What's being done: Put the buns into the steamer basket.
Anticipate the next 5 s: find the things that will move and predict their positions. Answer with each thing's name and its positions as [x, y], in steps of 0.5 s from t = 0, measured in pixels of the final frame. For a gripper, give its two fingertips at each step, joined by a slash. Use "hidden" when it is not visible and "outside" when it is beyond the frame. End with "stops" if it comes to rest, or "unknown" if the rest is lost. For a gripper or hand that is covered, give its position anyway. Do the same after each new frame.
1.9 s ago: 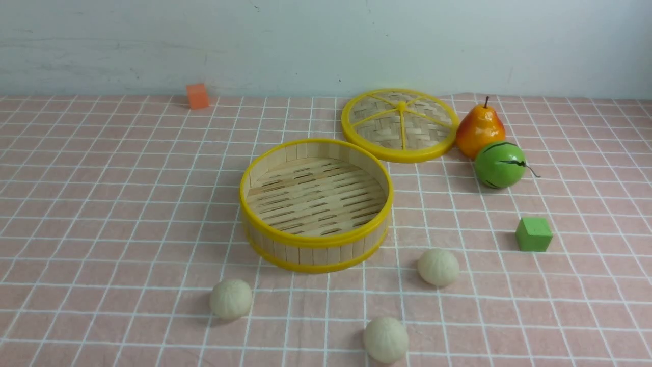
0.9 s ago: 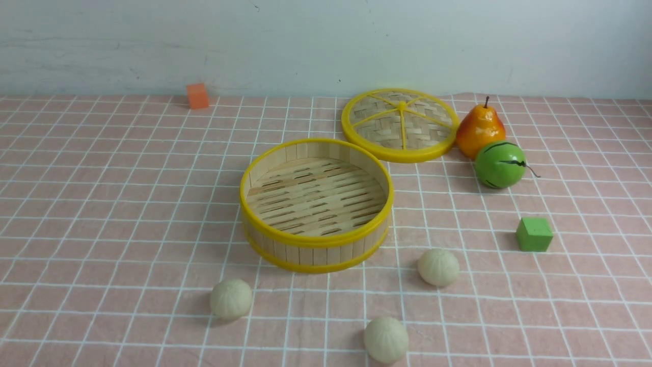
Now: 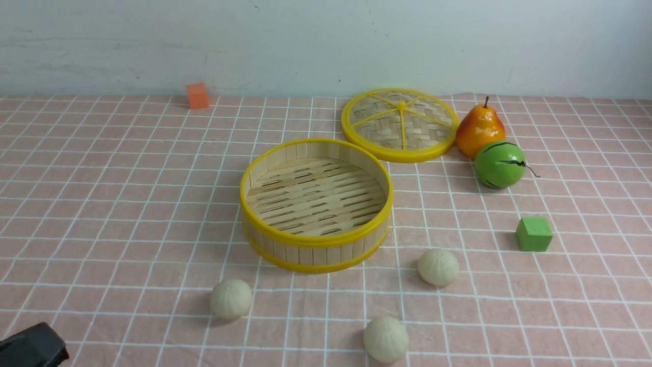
white bun: [231, 300] [231, 300] [231, 300] [230, 300] [258, 225] [286, 159] [287, 201] stops
robot's left gripper: [46, 346]/[50, 339] [16, 277]/[16, 277] [176, 262]/[189, 266] [214, 280]/[249, 290] [240, 242]/[241, 242] [288, 162]/[290, 163] [271, 189]/[306, 194] [209, 45]/[240, 47] [87, 124]/[87, 124] [5, 281]/[5, 281] [16, 290]/[16, 290]

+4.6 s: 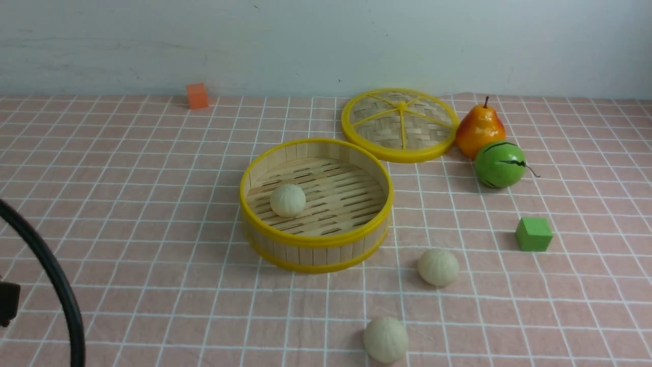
white bun: [386, 339] [386, 339] [386, 339] [386, 339] [386, 339] [387, 337] [365, 294] [342, 252] [324, 217] stops
robot's left gripper: [5, 299]/[5, 299] [24, 271]/[24, 271] [33, 247]/[33, 247] [27, 268]/[27, 268] [25, 278]/[25, 278] [25, 279]/[25, 279] [24, 279]/[26, 279] [23, 282]/[25, 283] [21, 289]/[23, 289] stops
robot's right gripper: outside outside outside [520, 265]/[520, 265] [387, 324]/[411, 296] [379, 336]/[397, 317] [341, 204]/[343, 202] [322, 218]/[332, 211] [339, 182]/[381, 158] [422, 235]/[463, 212] [417, 275]/[451, 257]

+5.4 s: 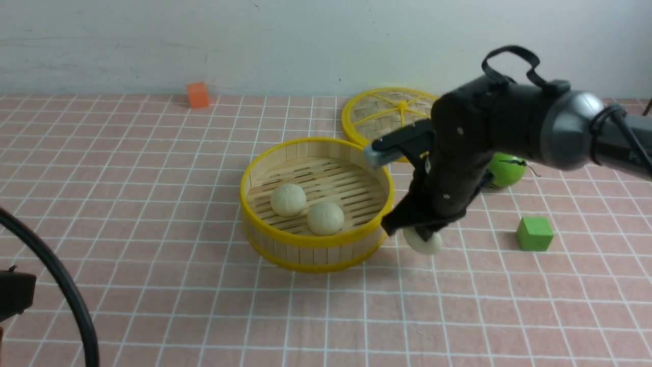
white bun: [423, 236] [364, 174] [358, 189] [351, 198] stops
robot's left gripper: [20, 289]/[24, 290] [20, 288]/[24, 289] [19, 288]/[25, 290] outside/[3, 365] outside outside stops
robot's right gripper: [421, 234]/[424, 232] [365, 167]/[368, 166] [344, 191]/[372, 179] [366, 141]/[392, 129] [423, 87]/[423, 87] [571, 137]/[572, 136] [585, 220]/[587, 218] [600, 251]/[600, 251] outside outside outside

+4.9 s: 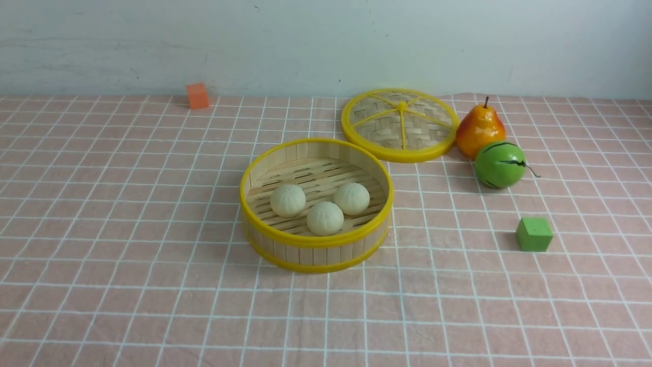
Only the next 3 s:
robot's left gripper: outside outside [33, 352]/[33, 352] outside outside stops

